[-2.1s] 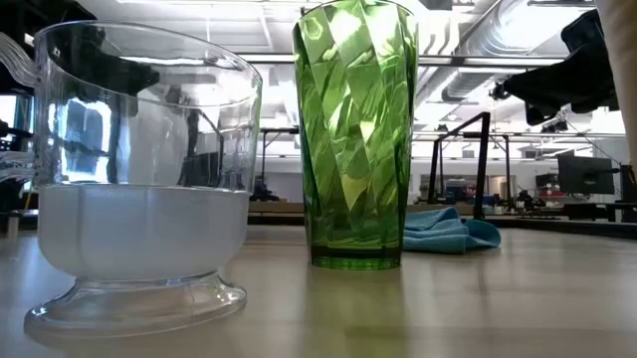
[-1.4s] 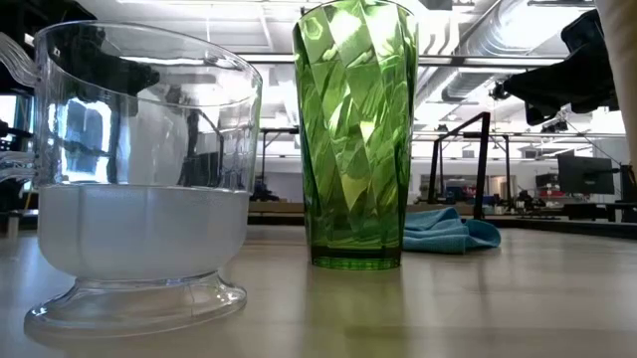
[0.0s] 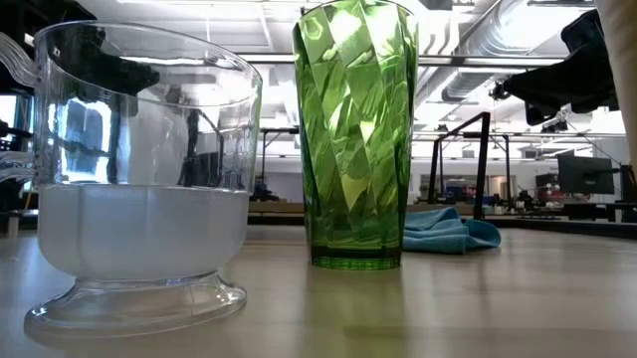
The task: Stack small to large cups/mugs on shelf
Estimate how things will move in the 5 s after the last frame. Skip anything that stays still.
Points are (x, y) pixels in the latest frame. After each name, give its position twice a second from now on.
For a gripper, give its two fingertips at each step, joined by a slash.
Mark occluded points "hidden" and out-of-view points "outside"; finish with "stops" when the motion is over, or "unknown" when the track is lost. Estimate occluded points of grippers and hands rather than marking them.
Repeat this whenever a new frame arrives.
robot's left gripper: (160, 80)/(154, 77) (160, 80)/(154, 77) (165, 75)/(160, 74) (156, 26)/(149, 16) (157, 32)/(150, 20) (153, 47)/(146, 34) (146, 34)/(138, 21) (150, 40)/(143, 27) (139, 50)/(131, 36) (136, 66)/(128, 53) (136, 66)/(128, 53)
robot's right gripper: (486, 117)/(482, 118) (486, 117)/(482, 119) (481, 107)/(478, 110) (489, 62)/(485, 69) (490, 60)/(486, 67) (482, 78)/(479, 85) (496, 14)/(492, 21) (439, 6)/(437, 13) (395, 16)/(394, 24) (370, 35)/(371, 55) (349, 84)/(355, 100)

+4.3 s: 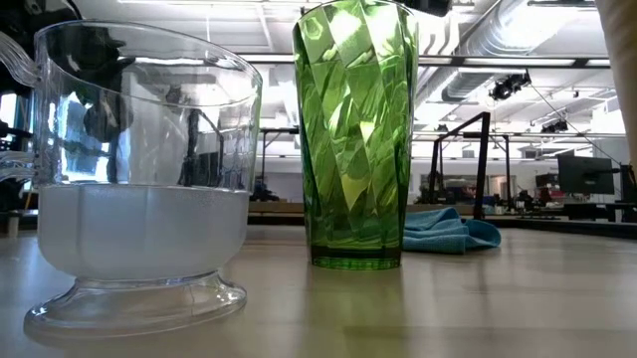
green faceted tumbler: (355, 132) (355, 132) (355, 132) (355, 132) (354, 132) (349, 127) (359, 99) (367, 102) (368, 117) (366, 123) (366, 105)
robot's right gripper: (383, 34)/(382, 47) (358, 65)/(363, 84) (343, 88)/(349, 101) (336, 102)/(341, 113) (333, 123)/(338, 130) (334, 119)/(334, 119) (353, 81)/(353, 81) (366, 91)/(366, 91) (365, 102)/(365, 102) (362, 106)/(362, 106) (369, 90)/(369, 90)

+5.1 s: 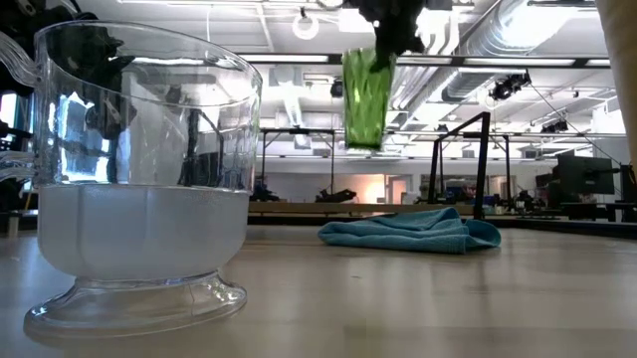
green faceted tumbler: (366, 98) (377, 92) (392, 120) (402, 132) (405, 145) (408, 147) (407, 149) (401, 153) stops
robot's left gripper: (136, 66)/(127, 53) (137, 67)/(129, 54) (145, 70)/(138, 58) stops
robot's right gripper: (368, 78)/(368, 78) (379, 82)/(379, 82) (395, 108)/(395, 108) (405, 125)/(405, 125) (403, 131)/(403, 131) (404, 131)/(404, 131) (406, 132)/(406, 132) (398, 139)/(398, 139) (399, 139)/(400, 140) (393, 133)/(400, 136) (402, 100)/(408, 104)

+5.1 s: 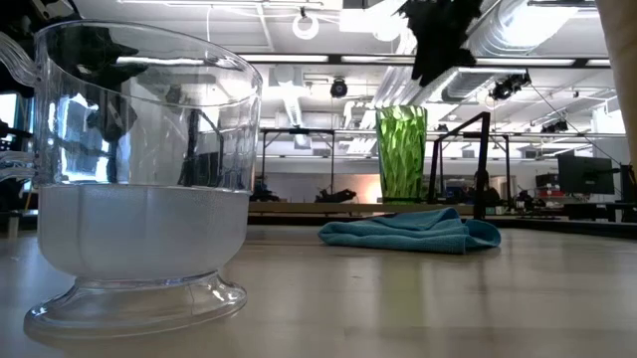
robot's left gripper: (148, 72)/(142, 60) (133, 51)/(126, 36) (116, 20)/(107, 2) outside outside outside outside outside (487, 9)/outside (516, 50)/(531, 28) (560, 70)/(580, 47)
robot's right gripper: (407, 90)/(413, 95) (464, 42)/(466, 54) (504, 3)/(502, 20) outside outside outside outside outside outside outside outside

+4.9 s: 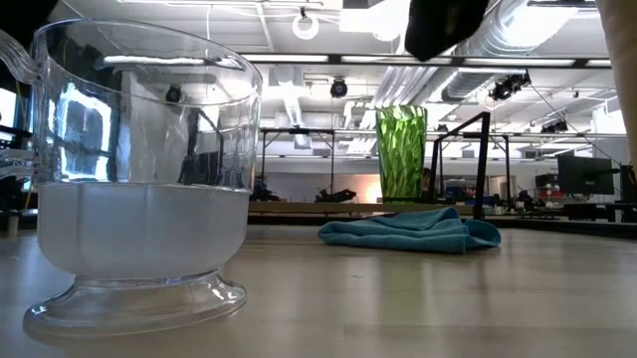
tan cup: (627, 80) (627, 80) (627, 80) (627, 80) (627, 80) (627, 80) (627, 80) (627, 80) hidden hidden (627, 184)
robot's left gripper: (554, 70)/(573, 47) (562, 84)/(581, 64) (559, 87)/(578, 69) (564, 97)/(582, 79) (590, 34)/(610, 10) (486, 39)/(493, 22) (536, 44)/(548, 23) (582, 71)/(600, 49) (578, 124)/(595, 108) (552, 135)/(566, 123) (470, 115)/(478, 91)

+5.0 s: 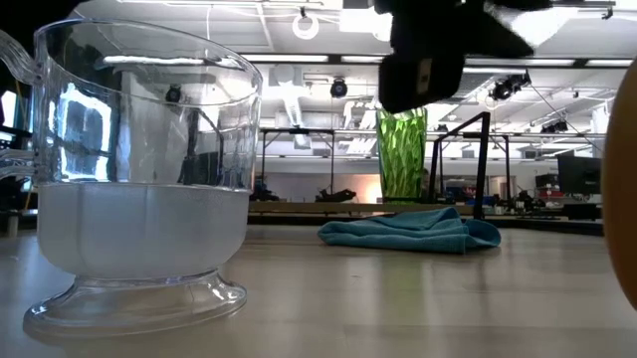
robot's left gripper: (470, 115)/(478, 91) (536, 112)/(551, 83) (567, 131)/(585, 103) outside (613, 192)/(634, 173) (560, 215)/(575, 200) (607, 183)/(624, 165) (607, 158)/(621, 140) (485, 180)/(491, 167) (381, 181)/(382, 172) (373, 80)/(372, 69)

